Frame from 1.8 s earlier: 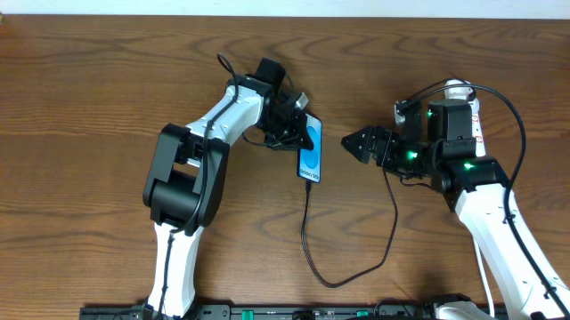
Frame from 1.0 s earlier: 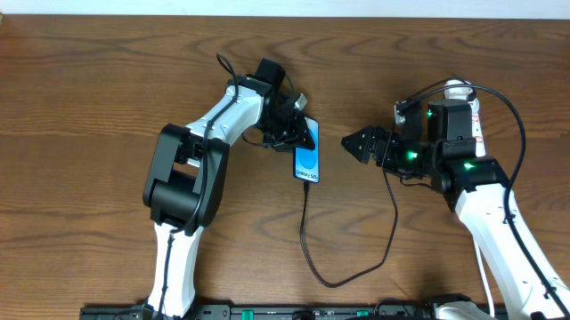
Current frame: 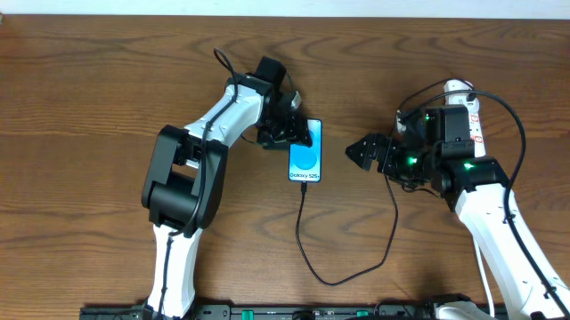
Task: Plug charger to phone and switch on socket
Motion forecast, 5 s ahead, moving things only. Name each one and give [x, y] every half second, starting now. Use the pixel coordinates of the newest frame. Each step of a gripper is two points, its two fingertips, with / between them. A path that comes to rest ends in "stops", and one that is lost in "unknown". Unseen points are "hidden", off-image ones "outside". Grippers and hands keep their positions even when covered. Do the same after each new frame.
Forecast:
robot's left gripper: [288, 147]/[309, 144] [241, 140]/[277, 136] [190, 78]/[237, 70] stops
robot's right gripper: [348, 151]/[378, 165] [354, 160]/[388, 174] [406, 123]/[452, 140] [494, 89]/[537, 118] [500, 101]/[537, 131] [491, 116]/[522, 146] [483, 115]/[509, 146] [482, 116]/[507, 147] stops

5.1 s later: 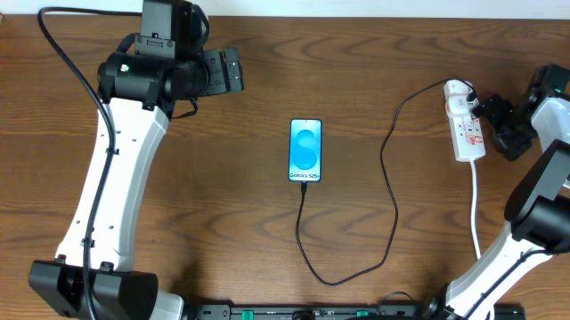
robot's right gripper: [477, 116]/[502, 147] [477, 125]/[502, 158] [486, 103]/[522, 138] [440, 143]/[487, 165] [445, 178]/[496, 196] [436, 216]/[486, 234] [430, 206]/[482, 216] [410, 186]/[460, 182] [405, 183]/[454, 179] stops

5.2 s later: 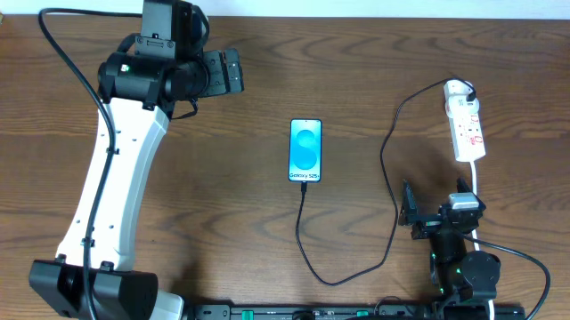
robot's left gripper: [190, 80]/[237, 73] [186, 94]/[233, 87] [168, 143]/[217, 137] [160, 177]/[207, 171] [153, 184]/[198, 178] [149, 183]/[193, 177] [148, 182]/[192, 177] [148, 179]/[193, 175] [149, 184]/[195, 181] stops

